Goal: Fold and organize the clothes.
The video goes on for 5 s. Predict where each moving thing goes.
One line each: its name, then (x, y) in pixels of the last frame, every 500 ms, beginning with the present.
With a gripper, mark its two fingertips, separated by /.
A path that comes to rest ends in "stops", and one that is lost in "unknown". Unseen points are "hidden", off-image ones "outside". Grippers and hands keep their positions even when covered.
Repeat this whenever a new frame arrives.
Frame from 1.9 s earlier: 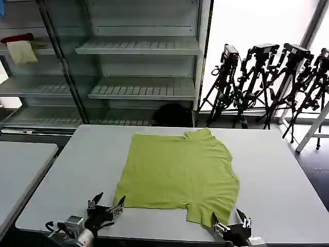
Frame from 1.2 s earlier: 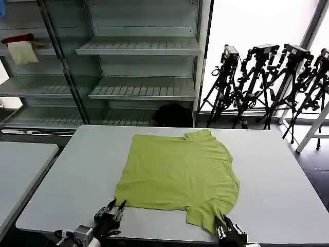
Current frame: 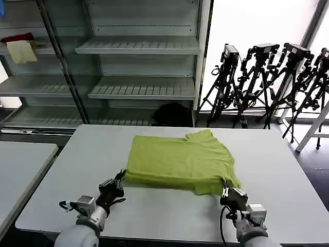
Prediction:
green T-shirt: (182, 163) (182, 162) (181, 161) (181, 161) (181, 161) (182, 161) (184, 163) (177, 171) (168, 183) (165, 186) (164, 187)
robot's left gripper: (124, 169)/(124, 169) (117, 163)/(132, 165) (114, 161)/(131, 163) (111, 164)/(129, 166) (116, 171)/(134, 174) (128, 177)/(129, 177) (130, 176)/(130, 176) (117, 182)/(117, 182) (90, 199)/(111, 201) (82, 198)/(104, 198) (99, 161)/(118, 163)
robot's right gripper: (221, 172)/(221, 172) (207, 162)/(225, 161) (216, 155)/(234, 154) (229, 161)/(247, 160) (236, 178)/(238, 178) (235, 180)/(235, 180) (235, 180)/(235, 180) (232, 191)/(232, 191) (216, 206)/(236, 204) (217, 194)/(238, 192) (200, 160)/(218, 157)

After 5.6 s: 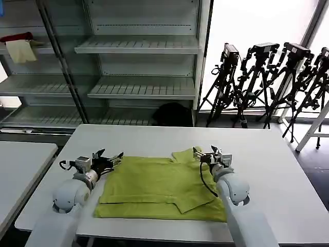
green T-shirt: (162, 188) (162, 188) (162, 188) (162, 188) (161, 187) (161, 192) (163, 198) stops
robot's left gripper: (107, 149)/(122, 151) (108, 152)/(123, 155) (117, 158)/(117, 158) (119, 159)/(119, 159) (117, 153)/(117, 153) (114, 163)/(114, 163) (112, 178)/(112, 178) (99, 181)/(117, 186) (92, 184)/(111, 183) (104, 190)/(104, 190) (108, 193)/(108, 193)
robot's right gripper: (195, 146)/(210, 144) (194, 147)/(208, 146) (198, 150)/(198, 150) (197, 151)/(197, 151) (202, 150)/(202, 150) (209, 171)/(209, 171) (210, 186)/(210, 186) (210, 186)/(229, 183) (223, 162)/(244, 162) (226, 153)/(246, 154) (227, 151)/(247, 152)

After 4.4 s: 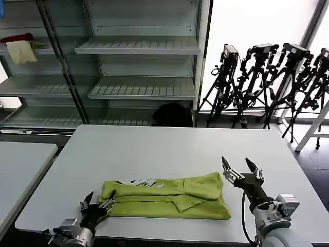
green T-shirt: (163, 199) (164, 199) (157, 196) (136, 193) (136, 192) (147, 194) stops
robot's left gripper: (95, 190)/(112, 188) (106, 193)/(106, 193) (108, 188)/(108, 188) (76, 167)/(76, 167) (101, 163)/(101, 163) (158, 178)/(158, 178) (160, 182)/(178, 190) (160, 174)/(178, 183) (130, 157)/(150, 164) (117, 172)/(134, 176) (114, 184)/(132, 186)
robot's right gripper: (225, 154)/(245, 155) (227, 151)/(246, 152) (229, 153)/(249, 155) (230, 156)/(249, 158) (228, 160)/(247, 162) (231, 164)/(250, 165) (228, 165)/(247, 166) (224, 166)/(243, 166) (225, 153)/(246, 152) (226, 156)/(248, 153) (226, 156)/(247, 153)

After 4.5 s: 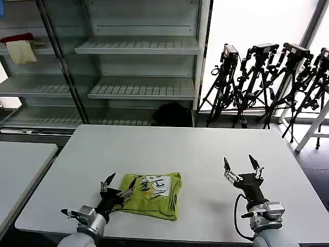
green T-shirt: (148, 196) (149, 195) (150, 195) (147, 193) (99, 177) (76, 168) (89, 170) (120, 169) (136, 172) stops
robot's left gripper: (117, 172)/(134, 176) (114, 184)/(132, 186) (127, 190)/(127, 190) (125, 183)/(125, 183) (88, 166)/(88, 166) (38, 146)/(38, 146) (91, 164)/(91, 164) (132, 159)/(148, 169) (139, 143)/(159, 150) (123, 139)/(143, 144) (115, 137)/(135, 140)
robot's right gripper: (226, 156)/(248, 153) (226, 156)/(247, 153) (226, 157)/(247, 154) (227, 158)/(248, 156) (225, 158)/(245, 156) (227, 162)/(246, 160) (235, 168)/(254, 167) (229, 166)/(249, 165) (191, 165)/(208, 166) (158, 171)/(165, 173) (161, 172)/(161, 172)

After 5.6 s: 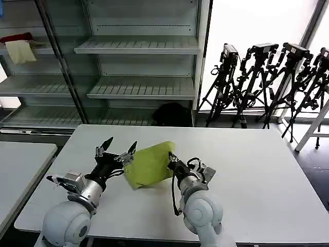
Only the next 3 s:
green T-shirt: (149, 165) (162, 166) (167, 169) stops
robot's left gripper: (114, 137)/(134, 140) (117, 140)/(136, 144) (116, 143)/(136, 146) (116, 155)/(134, 157) (98, 148)/(116, 150) (81, 146)/(99, 146) (80, 146)/(98, 146)
robot's right gripper: (170, 152)/(170, 152) (176, 151)/(191, 157) (190, 154)/(206, 158) (201, 150)/(219, 149) (232, 153)/(251, 149) (252, 158)/(272, 155) (254, 165)/(274, 163)

